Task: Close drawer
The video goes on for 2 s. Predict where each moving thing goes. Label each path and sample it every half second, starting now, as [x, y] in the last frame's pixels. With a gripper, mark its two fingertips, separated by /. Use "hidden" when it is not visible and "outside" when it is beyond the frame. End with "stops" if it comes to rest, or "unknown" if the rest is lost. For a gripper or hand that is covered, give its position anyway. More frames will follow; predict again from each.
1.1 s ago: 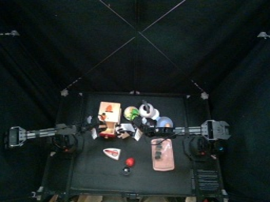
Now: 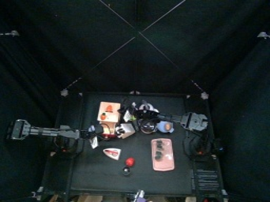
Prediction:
red-fronted wooden drawer: [108, 129] [108, 129] [109, 128] [109, 125] [110, 122]
left gripper: [109, 139]/[109, 137] [108, 138]/[108, 136] [108, 136]/[108, 134] [109, 132]/[109, 130] [109, 129]/[109, 128]

